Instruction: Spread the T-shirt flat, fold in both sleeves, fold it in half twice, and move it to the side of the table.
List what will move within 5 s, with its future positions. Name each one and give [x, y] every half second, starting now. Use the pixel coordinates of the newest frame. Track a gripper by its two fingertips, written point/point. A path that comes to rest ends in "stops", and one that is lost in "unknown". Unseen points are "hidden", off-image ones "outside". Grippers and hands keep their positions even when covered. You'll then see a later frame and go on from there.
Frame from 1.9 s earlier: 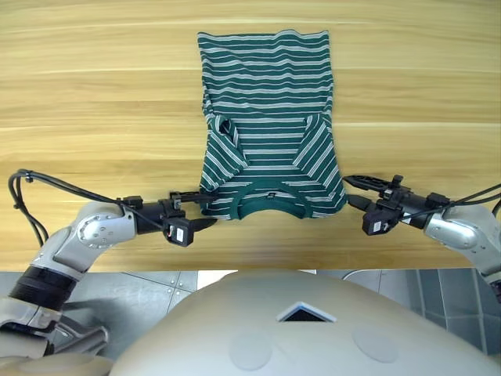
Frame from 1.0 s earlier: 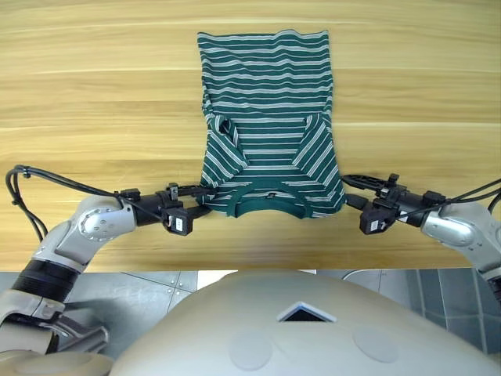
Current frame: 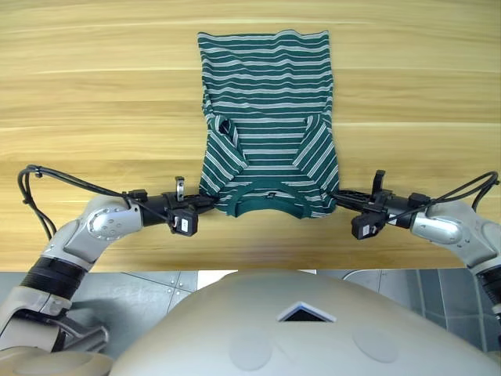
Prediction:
green striped T-shirt: [269, 125] [266, 118] [261, 132] [261, 96] [254, 86] [252, 81] [252, 80] [252, 79] [272, 86] [294, 106] [308, 131]
left gripper: [219, 200]/[217, 204] [221, 196]/[218, 201] [213, 186]/[211, 192] [212, 97]/[215, 106] [194, 56]/[199, 63] [189, 45]/[194, 52] [158, 36]/[191, 45] [97, 42]/[141, 38] [78, 31]/[124, 25] [154, 47]/[190, 60] [265, 93]/[281, 129]
right gripper: [330, 193]/[332, 199] [333, 185]/[335, 191] [338, 175]/[340, 184] [344, 49]/[340, 60] [317, 31]/[312, 39] [308, 27]/[302, 35] [293, 8]/[275, 27] [241, 51]/[235, 73] [244, 103]/[247, 121] [308, 86]/[297, 104] [377, 40]/[346, 59]

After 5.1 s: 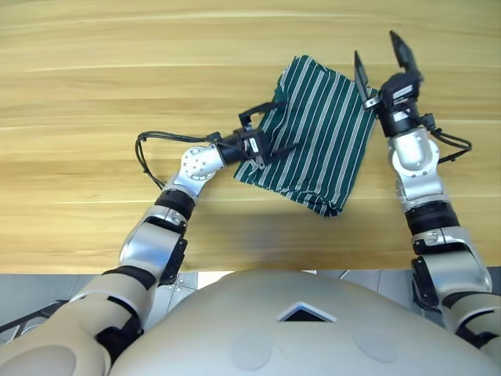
green striped T-shirt: [311, 136] [286, 128] [264, 121] [259, 116] [254, 111] [251, 110] [255, 111] [260, 116] [269, 119] stops
left gripper: [287, 103]/[300, 143] [253, 110]/[276, 142] [225, 114]/[256, 140] [223, 102]/[250, 130] [218, 92]/[243, 122] [208, 95]/[235, 123] [215, 96]/[242, 126] [190, 84]/[223, 113] [156, 62]/[196, 93] [167, 108]/[190, 142] [199, 151]/[203, 184]
right gripper: [391, 31]/[355, 50] [371, 57]/[342, 78] [348, 81]/[326, 105] [310, 101]/[297, 124] [280, 117]/[274, 140] [277, 123]/[270, 146] [250, 137]/[245, 159] [262, 147]/[255, 167] [282, 142]/[273, 165] [328, 131]/[316, 154] [341, 137]/[333, 157]

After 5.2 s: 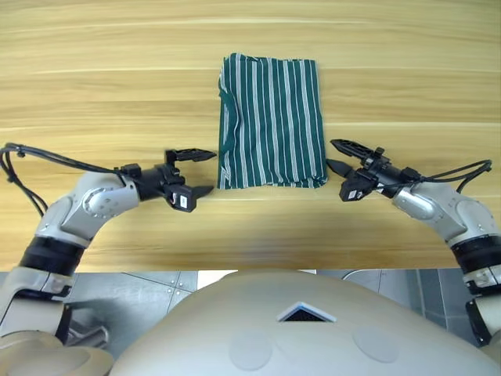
green striped T-shirt: [271, 122] [274, 124] [275, 124] [275, 124] [275, 122] [269, 145] [265, 141] [264, 120] [266, 117] [264, 114] [270, 110]
left gripper: [217, 154]/[214, 187] [233, 152]/[228, 185] [241, 161]/[234, 182] [240, 168]/[236, 175] [240, 167]/[237, 172] [229, 194]/[227, 200] [220, 167]/[219, 175] [210, 106]/[213, 114] [222, 102]/[227, 114] [190, 63]/[215, 84] [155, 58]/[196, 78]
right gripper: [330, 141]/[325, 161] [331, 158]/[327, 178] [326, 159]/[324, 181] [320, 162]/[322, 179] [319, 169]/[321, 176] [316, 188]/[317, 195] [314, 158]/[314, 167] [313, 96]/[312, 107] [306, 78]/[301, 92] [311, 57]/[297, 83] [320, 51]/[304, 80]

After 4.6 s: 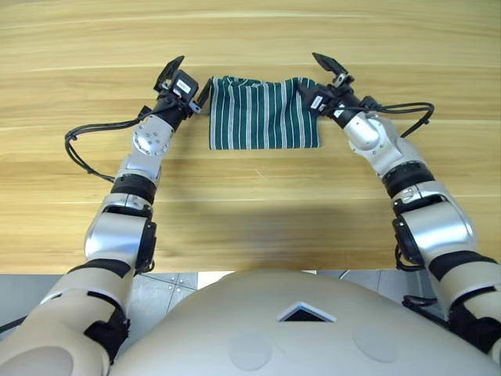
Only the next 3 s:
green striped T-shirt: [264, 114] [272, 109] [272, 109] [332, 114] [393, 119] [454, 125] [455, 126]
left gripper: [184, 56]/[212, 78] [147, 58]/[193, 78] [114, 74]/[162, 75] [89, 93]/[135, 86] [64, 111]/[109, 98] [39, 130]/[82, 109] [108, 85]/[157, 79]
right gripper: [312, 52]/[297, 81] [323, 50]/[305, 80] [253, 52]/[233, 84] [336, 64]/[319, 86] [418, 76]/[405, 87] [499, 88]/[492, 89] [376, 75]/[354, 80]

